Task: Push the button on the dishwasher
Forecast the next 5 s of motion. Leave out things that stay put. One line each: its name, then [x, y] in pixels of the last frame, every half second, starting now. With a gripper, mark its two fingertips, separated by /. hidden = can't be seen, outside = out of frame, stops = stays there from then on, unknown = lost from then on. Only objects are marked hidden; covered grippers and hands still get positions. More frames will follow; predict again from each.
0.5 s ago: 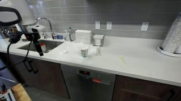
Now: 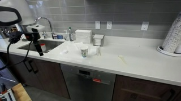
gripper: [43, 56]/[40, 51] [43, 56]/[40, 51] [44, 56]/[41, 51] [57, 62]/[51, 57] [58, 68]/[56, 67] [58, 72]/[58, 72] [60, 73]/[60, 73] [63, 72]/[63, 72] [67, 72]/[67, 72] [69, 72]/[68, 72] [70, 71]/[70, 71]

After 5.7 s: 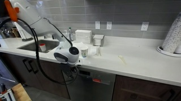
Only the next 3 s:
gripper: [71, 71]/[71, 71] [71, 71]/[71, 71] [71, 71]/[71, 71] [69, 75]/[69, 75] [68, 76]/[66, 73] [68, 69]/[63, 62] [61, 56]/[58, 50]

